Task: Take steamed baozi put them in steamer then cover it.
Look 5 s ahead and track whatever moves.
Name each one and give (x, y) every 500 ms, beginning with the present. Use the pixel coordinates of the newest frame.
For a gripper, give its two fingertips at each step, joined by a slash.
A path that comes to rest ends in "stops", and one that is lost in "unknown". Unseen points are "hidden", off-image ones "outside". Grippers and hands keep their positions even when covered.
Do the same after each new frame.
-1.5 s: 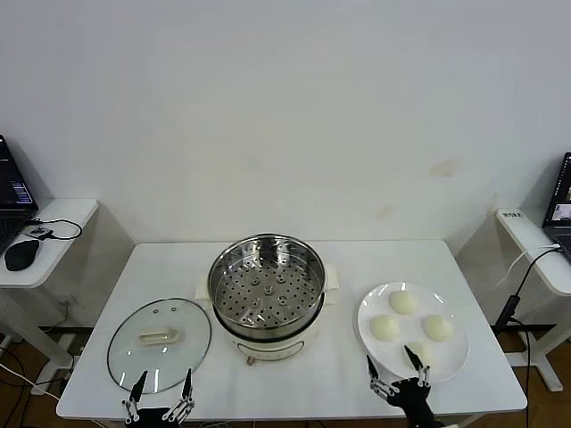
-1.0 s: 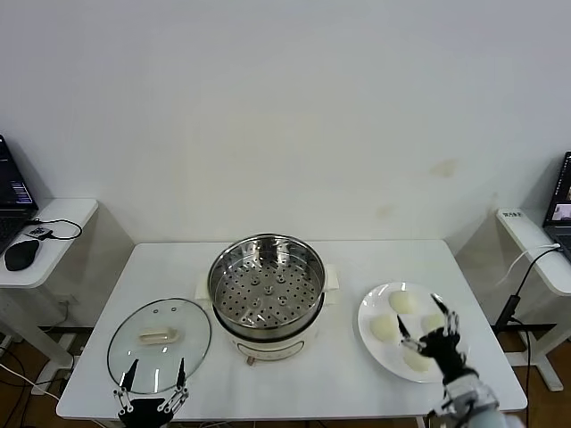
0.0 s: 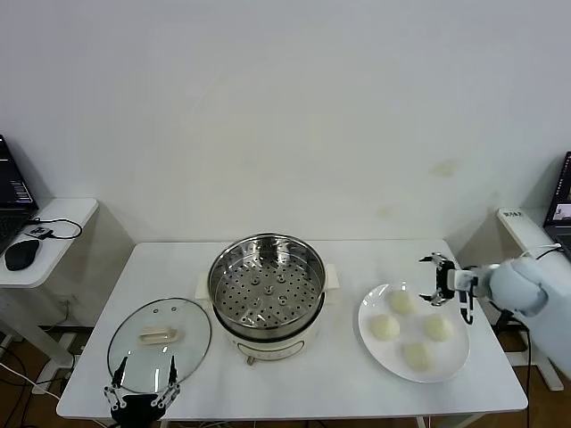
white steamed baozi: (403, 302) (403, 302) (403, 302) (402, 300) (402, 300) (398, 263) (336, 251) (274, 239) (271, 255) (263, 259) (258, 259)
robot's left gripper: (125, 359)/(171, 358) (116, 360)/(163, 358) (106, 360)/(154, 358) (105, 361)/(153, 358) (106, 357)/(154, 355) (109, 350)/(157, 349) (100, 348)/(149, 346) (88, 348)/(139, 344) (85, 346)/(137, 342) (81, 345)/(134, 341) (81, 338)/(134, 334)
robot's right gripper: (420, 266)/(420, 298) (417, 282)/(423, 313) (404, 285)/(410, 314) (402, 290)/(407, 313) (404, 290)/(409, 311) (392, 246)/(397, 269) (317, 204)/(326, 228) (264, 233)/(283, 251) (262, 250)/(283, 262) (250, 253)/(276, 263) (256, 235)/(285, 251)

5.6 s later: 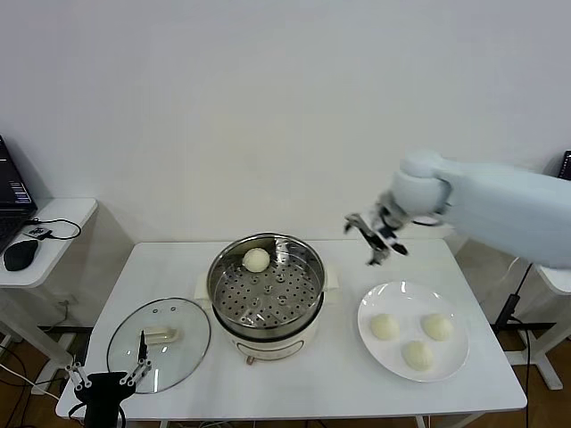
white steamed baozi: (385, 327) (385, 327) (385, 327) (385, 327) (384, 326) (379, 311) (362, 259) (307, 255) (253, 266) (238, 282) (235, 286)
robot's left gripper: (90, 336)/(142, 333) (87, 338)/(139, 335) (82, 339)/(135, 335) (76, 339)/(129, 335) (73, 340)/(126, 335) (76, 337)/(129, 333) (74, 336)/(128, 332) (64, 335)/(119, 330) stops
robot's right gripper: (351, 237)/(370, 268) (388, 287)/(403, 321) (394, 308)/(406, 341) (388, 311)/(399, 342) (382, 314)/(390, 339) (382, 307)/(389, 329) (367, 251)/(373, 274) (296, 227)/(301, 252) (256, 256)/(259, 281) (242, 270)/(245, 294) (242, 262)/(245, 295)

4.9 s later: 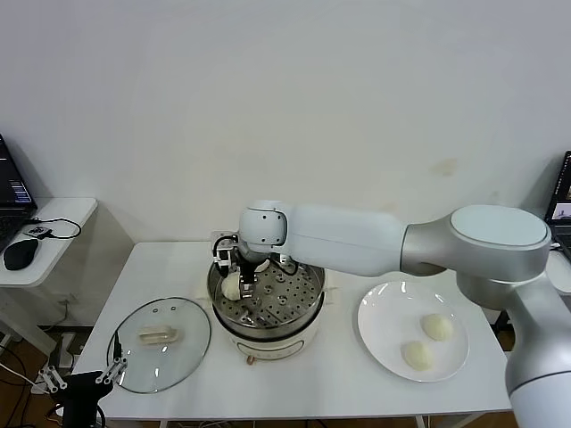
white steamed baozi: (418, 356) (418, 356) (418, 356) (418, 356) (418, 356) (419, 355) (419, 348) (407, 307) (362, 255) (297, 273) (278, 287)
robot's left gripper: (61, 339)/(115, 333) (67, 335)/(120, 331) (78, 336)/(129, 333) (74, 338)/(126, 335) (69, 343)/(121, 339) (63, 345)/(115, 341) (59, 344)/(113, 339) (60, 342)/(113, 337) (57, 343)/(111, 338) (50, 343)/(106, 337) (44, 343)/(101, 335)
robot's right gripper: (241, 266)/(243, 298) (270, 247)/(278, 280) (357, 262)/(372, 296) (411, 308)/(426, 344) (425, 338)/(440, 374) (419, 343)/(430, 373) (419, 344)/(426, 366) (413, 298)/(418, 318) (359, 237)/(365, 259) (289, 260)/(302, 280) (263, 285)/(281, 300)

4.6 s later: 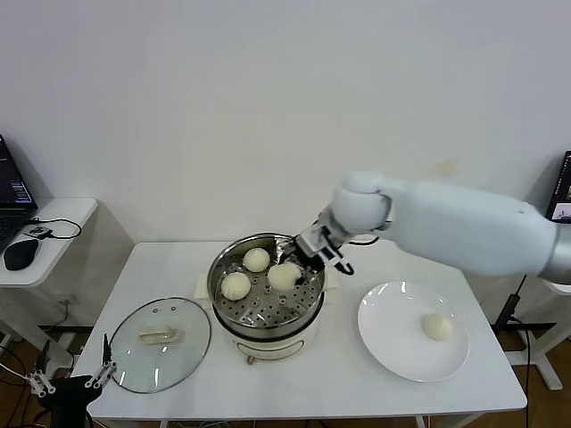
white steamed baozi: (284, 276) (277, 289) (270, 302) (266, 309) stops
white steamed baozi: (437, 327) (437, 327) (437, 327) (437, 327) (437, 327) (437, 327) (437, 327) (437, 327) (437, 327) (441, 323) (443, 310)
robot's left gripper: (48, 343)/(104, 336) (44, 343)/(101, 335) (44, 343)/(100, 336) (45, 341)/(101, 334) (50, 334)/(107, 329) (66, 333)/(120, 328) stops
robot's right gripper: (282, 266)/(295, 285) (260, 288)/(279, 302) (257, 299)/(278, 310) (250, 292)/(283, 307) (296, 250)/(323, 276) (394, 259)/(409, 292) (440, 295)/(452, 328) (447, 311)/(458, 343) (435, 311)/(444, 343) (440, 312)/(447, 337) (443, 300)/(450, 325)

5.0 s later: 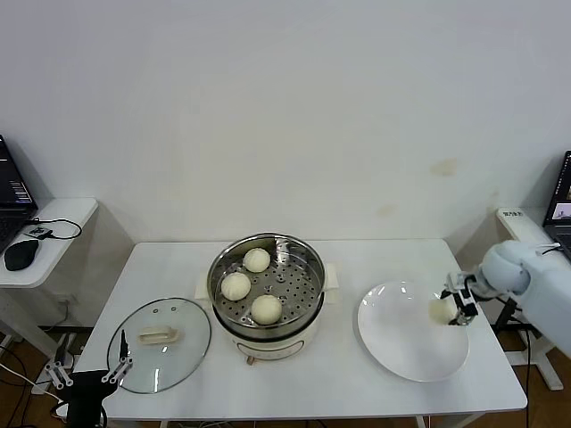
white steamed baozi: (443, 310) (390, 280) (338, 250) (313, 255) (296, 269) (290, 276) stops
robot's left gripper: (68, 335)/(122, 332) (74, 330)/(127, 328) (73, 329)/(127, 325) (68, 330)/(123, 326) (67, 330)/(121, 325) (66, 329)/(121, 325) (74, 327)/(128, 323) (86, 328)/(137, 325) (103, 330)/(152, 330) (108, 323)/(151, 335) (135, 327)/(152, 350)
robot's right gripper: (443, 300)/(450, 325) (411, 250)/(418, 276) (341, 228)/(348, 255) (305, 246)/(308, 272) (295, 260)/(297, 285) (294, 257)/(295, 289) (299, 241)/(298, 275) (328, 226)/(314, 259) (367, 233)/(339, 257) (422, 301)/(387, 310) (452, 322)/(414, 324)

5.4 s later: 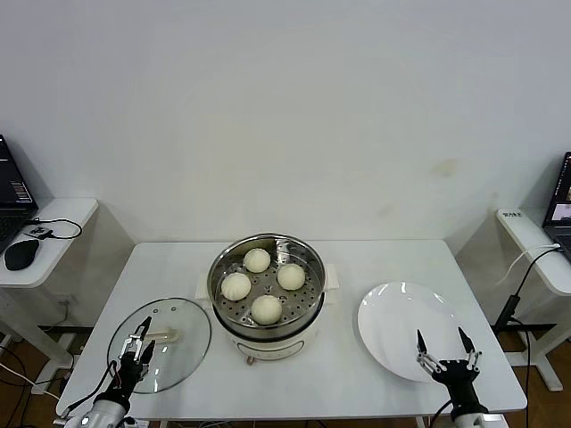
glass lid with cream handle: (160, 345) (160, 345) (160, 345) (156, 344) (153, 343) (129, 330) (116, 311) (166, 288) (219, 278) (251, 277) (265, 278)
robot's left gripper: (149, 318)/(154, 341) (153, 313)/(156, 336) (151, 304)/(154, 327) (153, 309)/(154, 320) (152, 313)/(153, 315) (127, 305)/(128, 307) (96, 273)/(98, 275) (154, 250)/(155, 252) (211, 241)/(212, 243) (246, 240)/(247, 242) (258, 240)/(259, 243)
robot's right gripper: (458, 328)/(419, 330) (459, 336)/(420, 336) (453, 340)/(415, 341) (449, 342)/(411, 343) (442, 341)/(405, 344) (436, 340)/(399, 344) (435, 337)/(397, 342) (432, 337)/(394, 343) (424, 339)/(386, 345) (419, 343)/(383, 349) (418, 345)/(381, 351)

